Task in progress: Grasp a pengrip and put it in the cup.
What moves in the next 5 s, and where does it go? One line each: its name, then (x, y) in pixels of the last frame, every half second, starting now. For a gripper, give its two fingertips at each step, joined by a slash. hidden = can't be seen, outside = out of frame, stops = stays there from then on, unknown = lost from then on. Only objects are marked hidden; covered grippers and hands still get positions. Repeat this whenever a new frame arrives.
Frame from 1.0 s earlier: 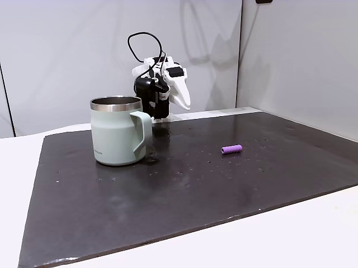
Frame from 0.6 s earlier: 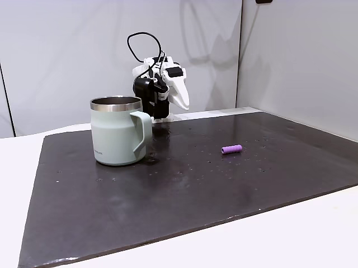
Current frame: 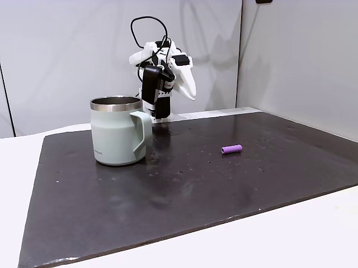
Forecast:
purple pen grip: (232, 149) (232, 149) (232, 149) (232, 149) (232, 149) (232, 149) (232, 149) (228, 147) (223, 89) (190, 59) (135, 64)
white robot gripper: (195, 97)/(194, 100) (202, 75)/(197, 81) (214, 68)/(203, 76) (227, 93)/(214, 95) (238, 119)/(223, 115) (236, 142)/(223, 135) (236, 154)/(225, 146) (229, 151)/(225, 147) (222, 90)/(220, 87) (189, 60)/(187, 58) (132, 65)/(133, 63)

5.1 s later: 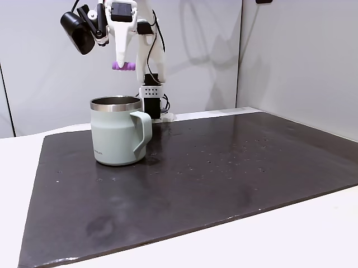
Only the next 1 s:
purple pen grip: (124, 66) (118, 97) hidden
white robot gripper: (120, 67)/(121, 65) (106, 62)/(110, 72) (102, 54)/(107, 73)

